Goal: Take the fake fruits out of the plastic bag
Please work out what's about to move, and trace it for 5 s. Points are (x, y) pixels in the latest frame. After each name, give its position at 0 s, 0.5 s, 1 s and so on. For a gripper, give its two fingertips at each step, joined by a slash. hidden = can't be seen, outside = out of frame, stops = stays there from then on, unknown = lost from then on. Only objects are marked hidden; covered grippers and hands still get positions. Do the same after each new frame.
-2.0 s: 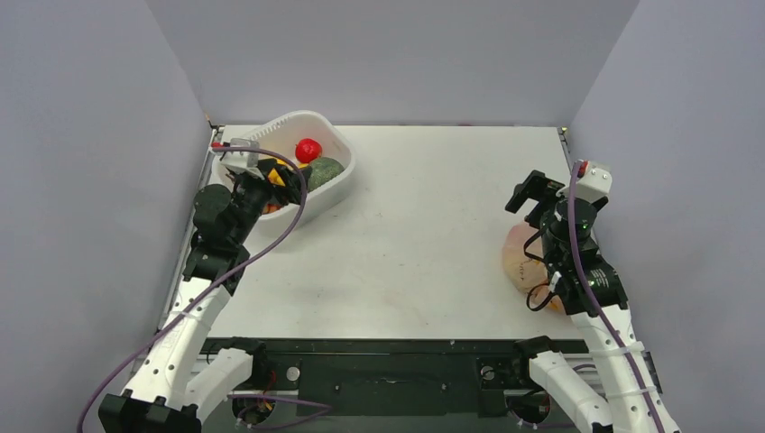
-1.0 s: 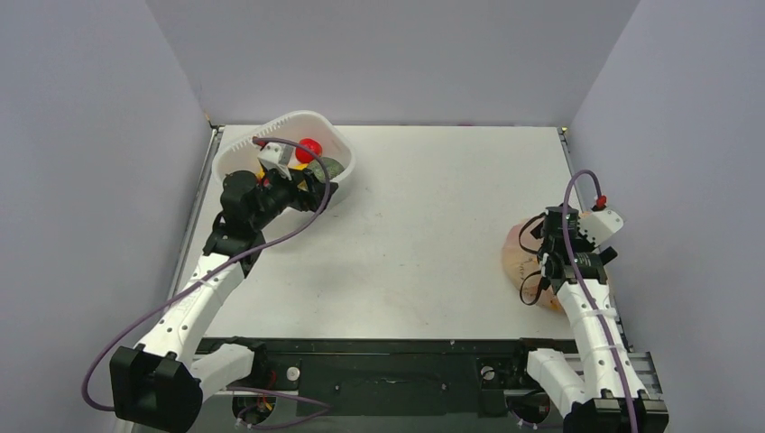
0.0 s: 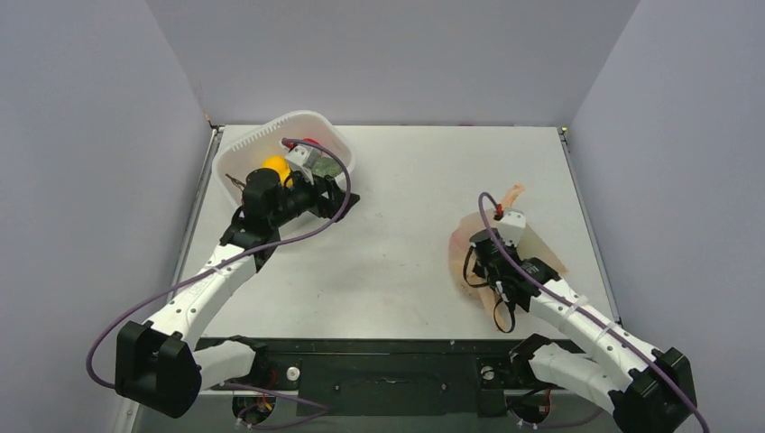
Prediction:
peach plastic bag with banana print: (496, 257) (419, 281) (418, 283) (417, 287) (416, 287) (421, 282) (428, 276) stops
robot's left gripper: (335, 183)/(359, 196) (361, 196)/(383, 212) (390, 227)/(407, 250) (409, 270)/(416, 289) (412, 274)/(413, 278) (412, 270)/(413, 273) (400, 245)/(401, 247) (386, 228)/(395, 241) (424, 213)/(436, 238) (416, 236)/(428, 261) (420, 250)/(422, 255)
robot's right gripper: (481, 260)/(487, 261) (412, 287)/(428, 283) (445, 268)/(468, 269) (442, 267)/(462, 271) (426, 273)/(445, 277) (430, 269)/(434, 270) (478, 256)/(480, 257) (481, 267)/(483, 268) (474, 267)/(477, 268) stops

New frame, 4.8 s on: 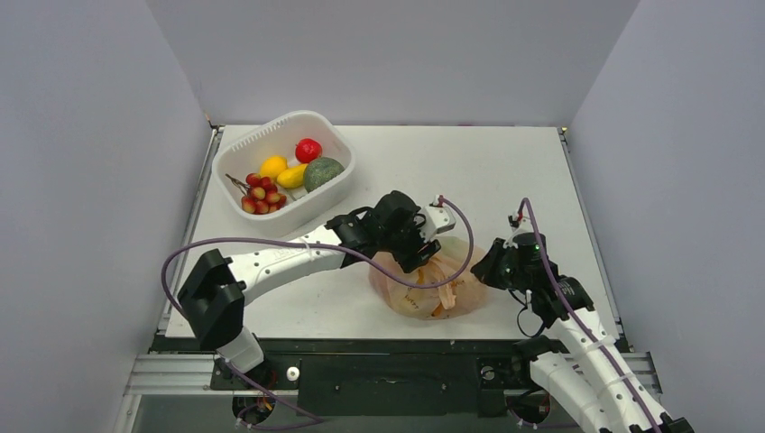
peach plastic bag with banana print: (428, 276) (436, 276) (435, 268) (428, 263) (423, 255) (419, 248) (410, 249) stops
robot's left gripper: (417, 243)/(427, 262) (413, 236)/(415, 238) (410, 224)/(412, 227) (411, 224)/(412, 226) (408, 219)/(410, 221) (395, 207)/(397, 209) (391, 198)/(406, 219) (406, 199)/(421, 226) (391, 205)/(405, 227) (379, 196)/(381, 198) (390, 200)/(392, 201)
robot's right gripper: (472, 269)/(475, 269) (488, 267)/(490, 268) (480, 241)/(501, 244) (427, 256)/(445, 252) (445, 243)/(452, 242) (478, 229)/(481, 230) (454, 241)/(456, 242) (445, 250)/(447, 251) (446, 253)/(448, 253) (457, 251)/(459, 252) (446, 246)/(460, 248)

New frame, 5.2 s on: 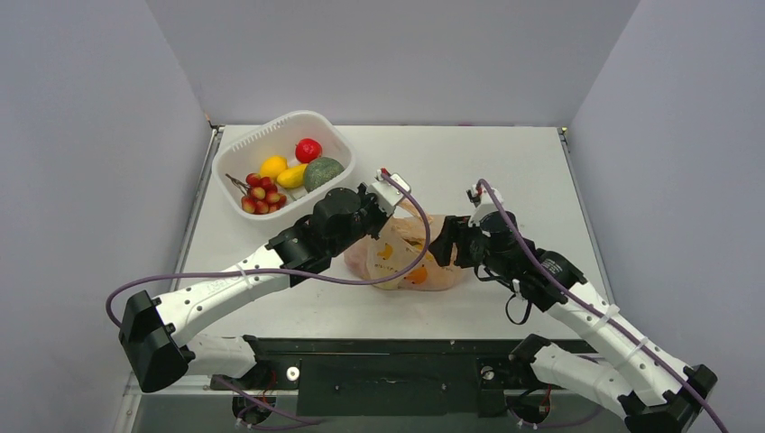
peach plastic bag with banana print: (405, 251) (404, 251) (404, 251) (404, 250) (404, 250) (405, 249) (399, 209) (385, 206) (383, 240) (380, 245) (379, 248)
robot's left gripper: (392, 201)/(394, 203) (392, 201)/(394, 203) (372, 203)/(377, 205) (363, 230)/(382, 245) (377, 210)/(398, 227) (384, 197)/(386, 198) (354, 153)/(356, 153) (351, 196)/(352, 195) (355, 256)/(356, 256) (359, 259)/(360, 259) (353, 268)/(364, 273)
robot's right gripper: (431, 246)/(456, 243) (421, 236)/(440, 232) (458, 229)/(461, 230) (442, 236)/(444, 236) (443, 236)/(445, 236) (447, 237)/(449, 238) (459, 160)/(461, 161) (452, 194)/(455, 195) (434, 258)/(452, 264) (418, 270)/(431, 286) (411, 270)/(413, 273)

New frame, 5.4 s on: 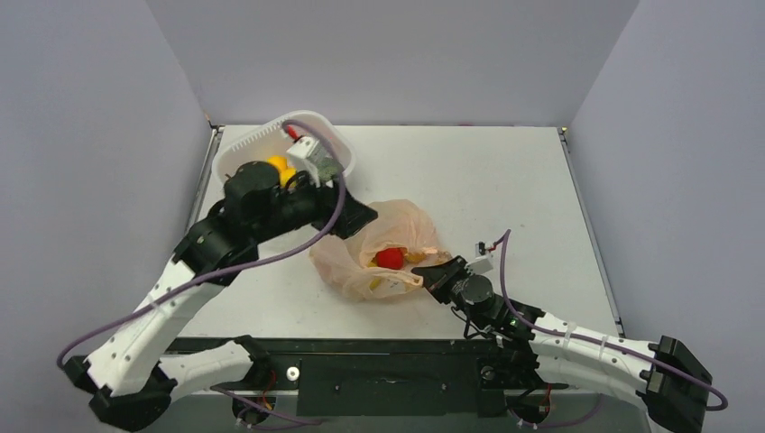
peach plastic bag with banana print: (379, 250) (381, 251) (385, 254) (383, 251) (390, 246) (397, 242) (396, 240) (392, 241) (386, 243) stops
round red fake fruit: (391, 258) (394, 258) (396, 260) (403, 263) (412, 267) (412, 266) hidden hidden hidden (399, 263) (400, 263)
robot's left gripper: (357, 202)/(379, 212) (373, 237)/(395, 253) (361, 231)/(383, 250) (373, 222)/(375, 224) (385, 179)/(388, 179) (375, 216)/(385, 220) (398, 265)/(416, 286) (384, 255)/(386, 256) (346, 257)/(348, 257) (348, 263)/(353, 262) (377, 258)/(395, 269)
robot's right gripper: (413, 269)/(415, 270) (417, 268)/(419, 269) (419, 265)/(421, 266) (425, 266)/(426, 267) (429, 280)/(430, 281) (424, 271)/(425, 271) (421, 273)/(423, 274) (422, 274)/(424, 275) (420, 265)/(448, 262) (410, 231)/(441, 218) (423, 229)/(428, 227)

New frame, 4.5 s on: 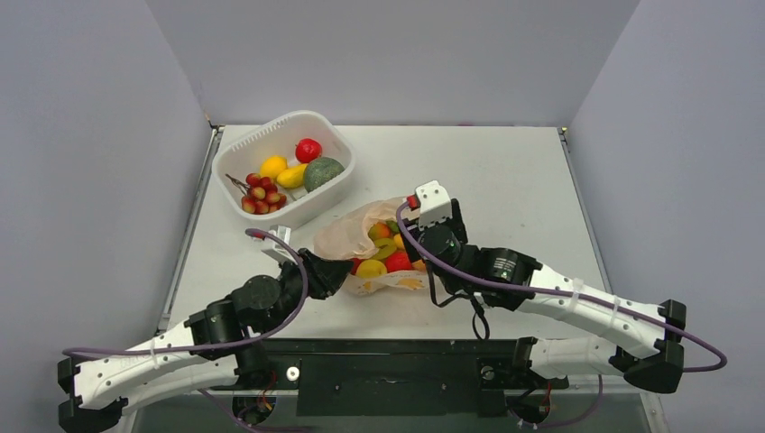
peach plastic bag with banana print: (381, 245) (382, 245) (382, 246) (387, 234) (403, 206) (403, 223) (400, 231) (400, 231) (399, 234) (396, 240) (396, 245)
round red fake fruit: (399, 263) (400, 263) (399, 266) hidden hidden (417, 239) (414, 243) hidden hidden (411, 252) (409, 257)
robot's left gripper: (346, 262)/(354, 261) (381, 265)/(399, 278) (387, 269)/(404, 291) (373, 231)/(376, 232) (321, 126)/(322, 125) (323, 228)/(324, 227) (301, 210)/(313, 210) (423, 244)/(426, 245) (402, 238)/(405, 238) (397, 261)/(399, 262) (396, 259)/(411, 263)
robot's right gripper: (412, 230)/(438, 219) (424, 229)/(428, 227) (433, 228)/(436, 227) (441, 220)/(444, 219) (487, 147)/(489, 148) (468, 240)/(470, 241) (461, 242)/(463, 242) (460, 241)/(462, 242) (458, 246)/(460, 246) (447, 258)/(449, 258) (449, 265)/(451, 265)

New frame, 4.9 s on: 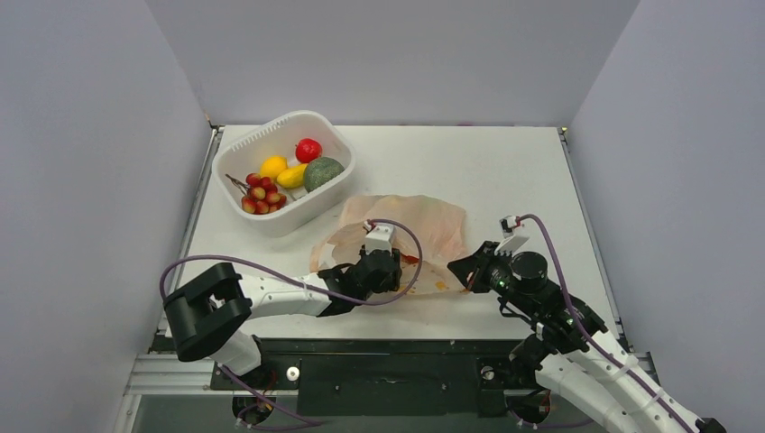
round red fake fruit: (409, 257) hidden hidden (417, 240) (409, 220) (403, 206) hidden (291, 179) (292, 190) stops
robot's left gripper: (388, 268)/(401, 271) (407, 239)/(432, 244) (407, 243)/(428, 247) (409, 241)/(429, 246) (407, 241)/(426, 249) (326, 158)/(349, 160) (269, 152)/(291, 147) (262, 150)/(296, 143) (277, 179)/(312, 175) (388, 234)/(409, 254) (416, 253)/(433, 263)
robot's right gripper: (448, 264)/(450, 264) (451, 265)/(453, 265) (454, 264)/(456, 264) (457, 263)/(459, 263) (460, 261)/(462, 261) (459, 257)/(462, 257) (456, 253)/(458, 253) stops

